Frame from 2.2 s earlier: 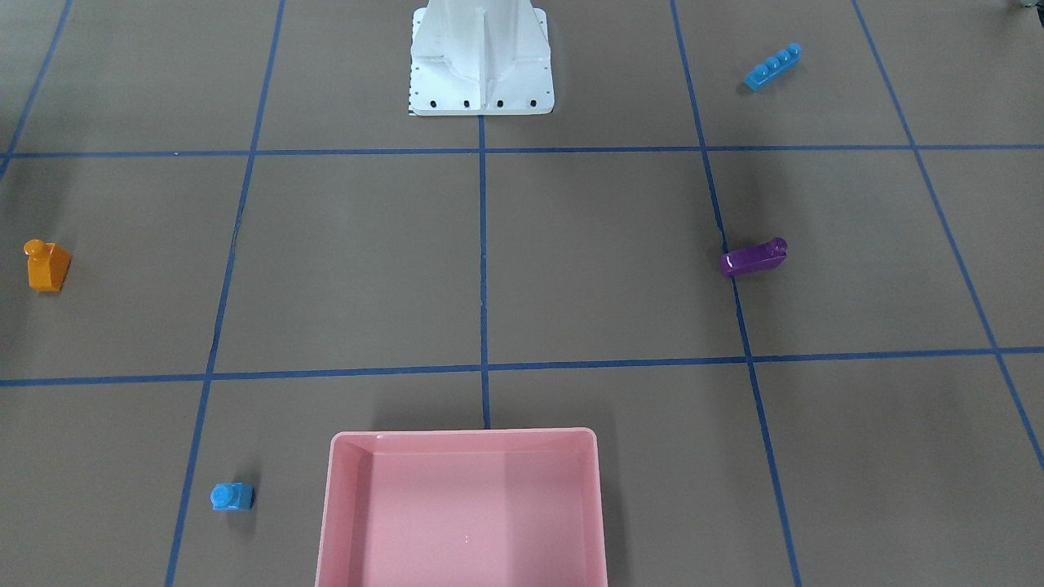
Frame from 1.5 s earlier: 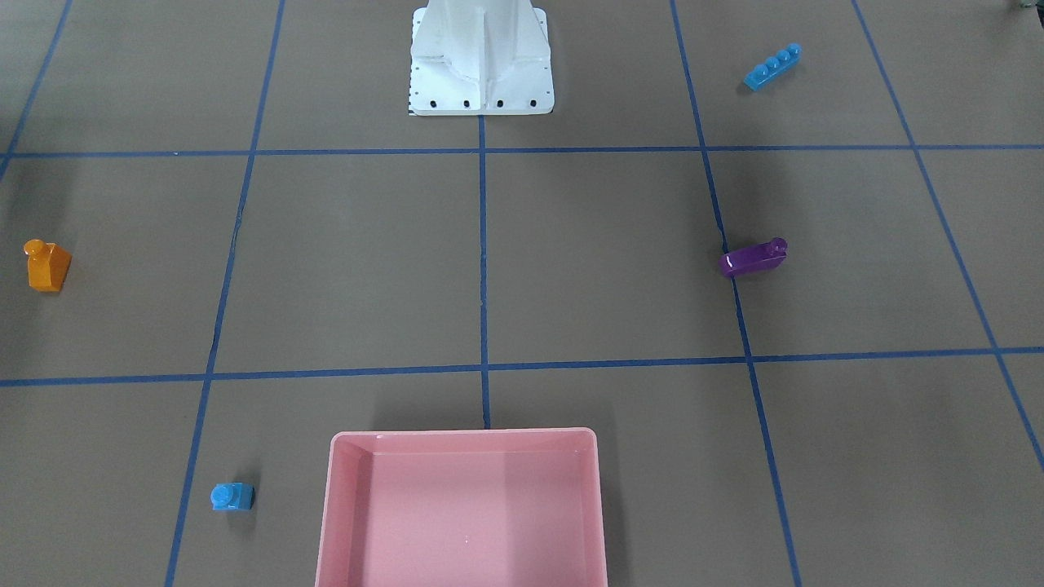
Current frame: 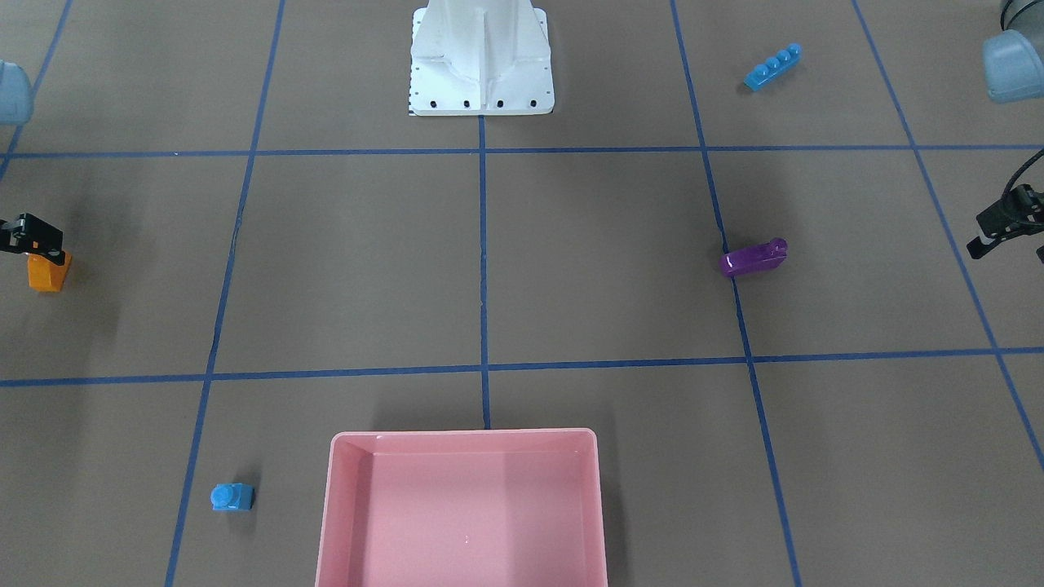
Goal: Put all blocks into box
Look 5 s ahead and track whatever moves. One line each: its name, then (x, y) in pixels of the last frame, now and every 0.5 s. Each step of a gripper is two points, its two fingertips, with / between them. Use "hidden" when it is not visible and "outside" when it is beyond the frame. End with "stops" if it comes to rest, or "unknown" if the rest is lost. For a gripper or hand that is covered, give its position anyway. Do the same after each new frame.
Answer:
orange block: (47, 266) (47, 266) hidden hidden hidden (3, 323) (66, 366) (158, 437) (242, 494) (313, 527) (379, 553)
robot's left gripper: (1039, 261)/(973, 255) (1027, 266)/(962, 260) (1008, 275)/(942, 268) (916, 278)/(853, 266) (837, 268)/(779, 246) (796, 266)/(748, 230) (794, 278)/(752, 241) (781, 277)/(742, 240) (773, 279)/(738, 245) (762, 271)/(748, 257) (761, 245)/(746, 231)
robot's right gripper: (59, 257)/outside (69, 255)/(8, 262) (59, 259)/(34, 261) (9, 264)/outside outside outside (96, 352)/(71, 349) (191, 431)/(162, 426) (275, 482)/(244, 478) (348, 527)/(317, 526) (406, 533)/(365, 534)

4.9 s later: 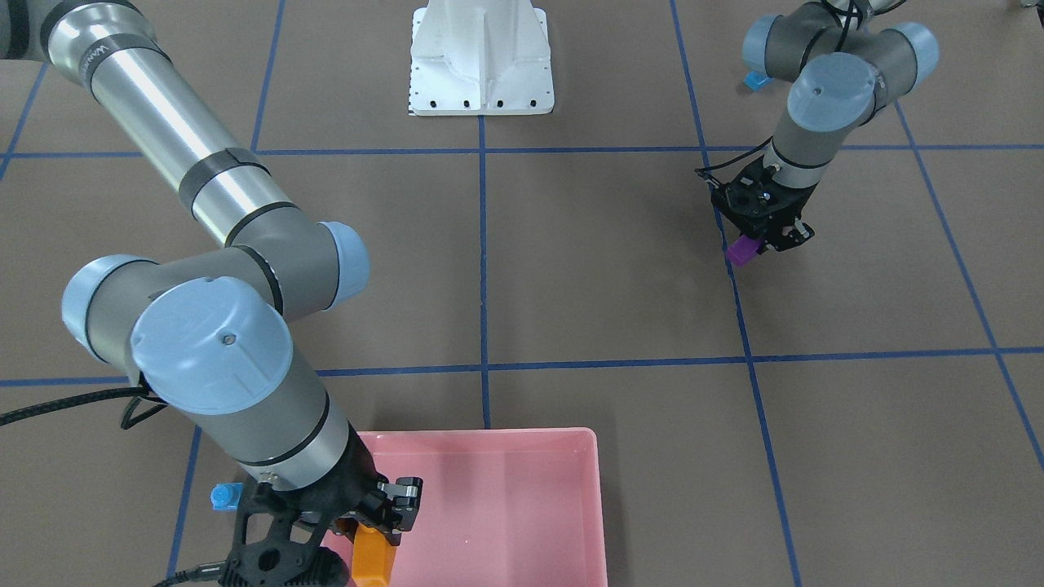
orange block: (372, 554) (415, 547) (442, 543) stops
purple block: (749, 246) (728, 231) (688, 267) (613, 394) (537, 521) (521, 538) (511, 544) (500, 549) stops
small blue block: (232, 496) hidden hidden hidden (232, 496) (231, 498) (230, 501) (229, 504) (248, 531) (264, 553) hidden
robot's left gripper: (761, 253)/(747, 239) (751, 226)/(731, 212) (668, 263)/(643, 252) (575, 375)/(545, 366) (548, 506)/(513, 500) (533, 554)/(498, 550) (526, 558)/(490, 555) (543, 551)/(457, 544) (543, 528)/(452, 520) (702, 400)/(621, 386) (829, 274)/(757, 254)
robot's right gripper: (395, 534)/(361, 535) (422, 524)/(340, 529) (298, 462)/(207, 472) (220, 447)/(135, 468) (230, 473)/(151, 495) (258, 480)/(186, 499) (258, 477)/(196, 493) (242, 494)/(214, 501) (246, 524)/(217, 530) (297, 546)/(265, 550) (361, 563)/(329, 565)

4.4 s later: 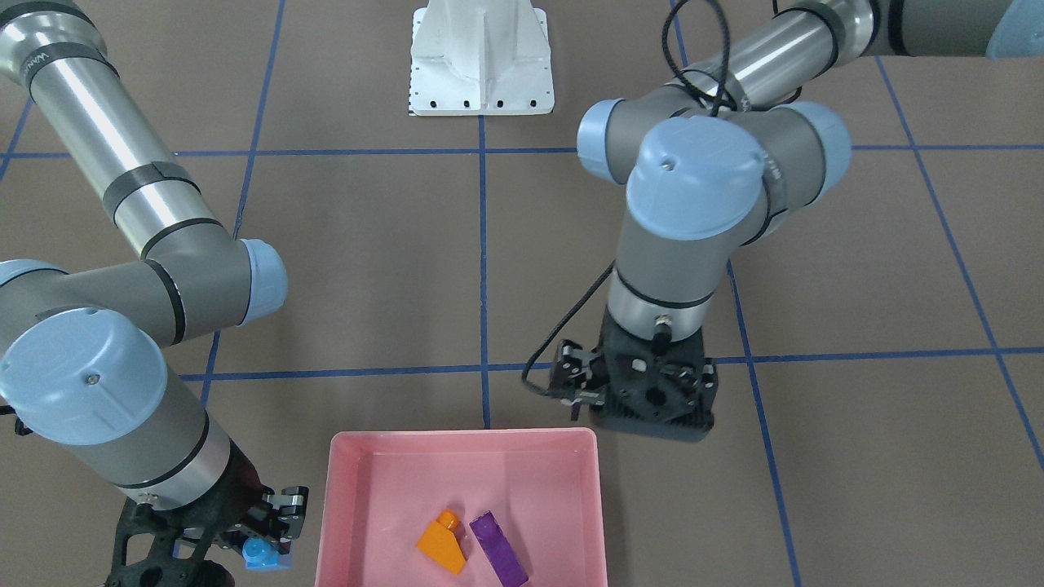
robot's left gripper: (649, 438)/(565, 426) (807, 303)/(733, 284) (872, 208)/(805, 187) (891, 160)/(830, 139) (864, 125)/(812, 102) (836, 92)/(789, 71) (809, 78)/(765, 59) (796, 68)/(754, 49) (796, 71)/(756, 53) (792, 74)/(757, 59) (778, 73)/(761, 65)
robot's right gripper: (282, 541)/(251, 545) (345, 562)/(313, 564) (401, 553)/(370, 556) (444, 539)/(371, 546) (453, 527)/(368, 533) (374, 439)/(285, 441) (245, 342)/(157, 346) (183, 278)/(94, 279) (142, 267)/(52, 271) (114, 260)/(24, 265) (64, 246)/outside

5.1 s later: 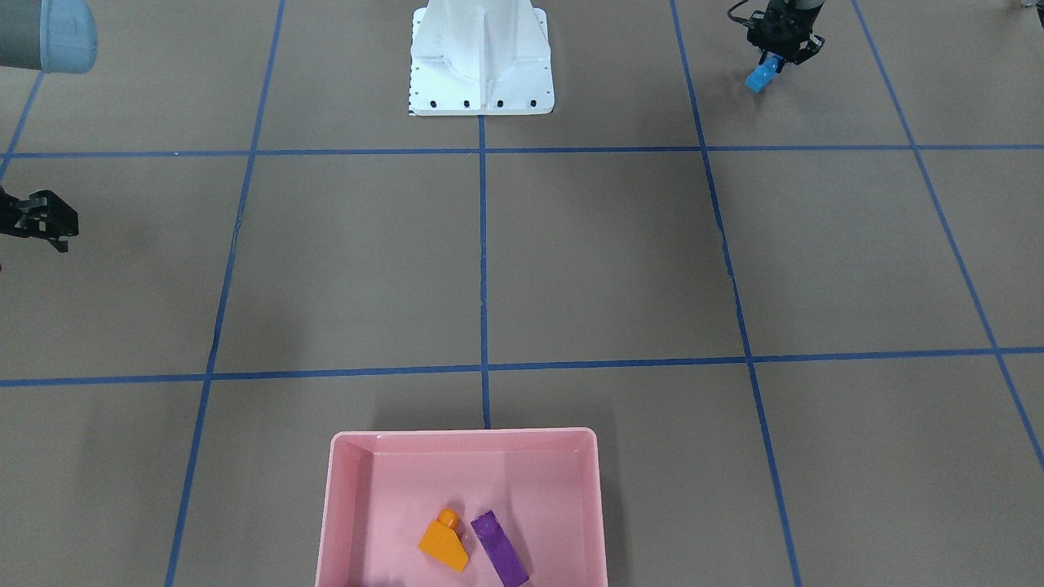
long blue block: (763, 72) (756, 55) (748, 37) (725, 76) (682, 145) (620, 235) (557, 325) (522, 373) (497, 405) (481, 461) (463, 512)
robot's left gripper: (777, 73)/(761, 66) (764, 58)/(752, 52) (757, 30)/(744, 24) (738, 63)/(725, 56) (703, 130)/(687, 122) (638, 217)/(616, 210) (570, 316)/(543, 311) (549, 349)/(521, 345) (525, 372)/(497, 369) (477, 465)/(451, 464) (482, 501)/(458, 501)
robot's right gripper: (59, 244)/outside (14, 210)/outside outside outside outside outside outside outside outside stops

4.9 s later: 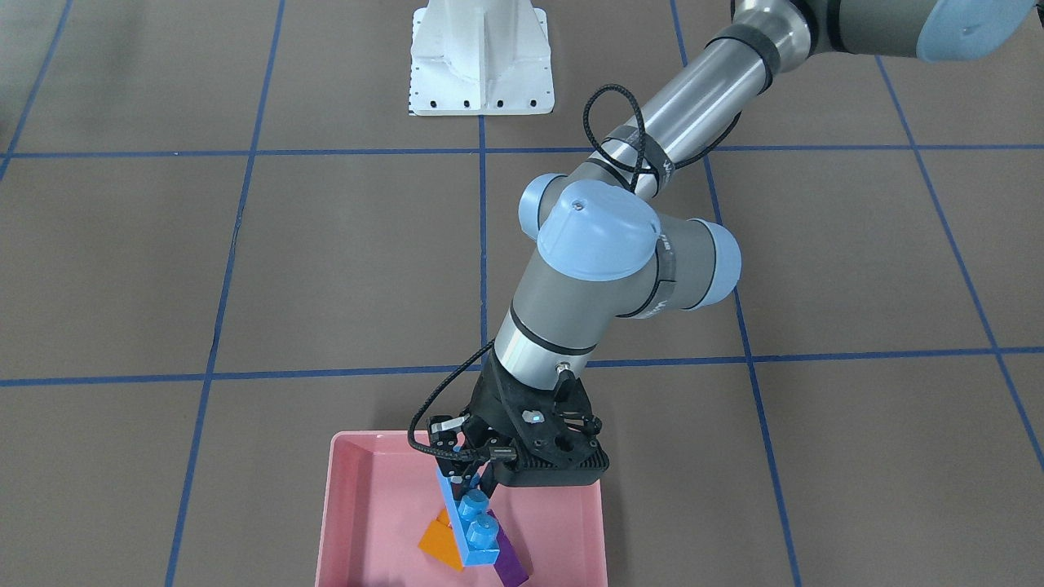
long blue block: (468, 512) (439, 510) (411, 507) (390, 505) (390, 505) (390, 505) hidden hidden hidden (390, 505) (390, 505)
green block: hidden hidden hidden hidden hidden hidden hidden hidden (437, 506) (455, 486) (455, 489)
robot's left gripper: (481, 496)/(457, 496) (495, 513)/(454, 516) (500, 505)/(417, 509) (484, 494)/(397, 495) (582, 454)/(497, 455) (813, 374)/(730, 368) (996, 311)/(913, 303) outside/(1006, 262) outside/(1040, 222) outside outside
robot's right gripper: outside outside outside outside outside outside (138, 355)/(106, 350) (346, 485)/(314, 482) (451, 506)/(421, 507) (476, 507)/(419, 512) (355, 480)/(252, 509)

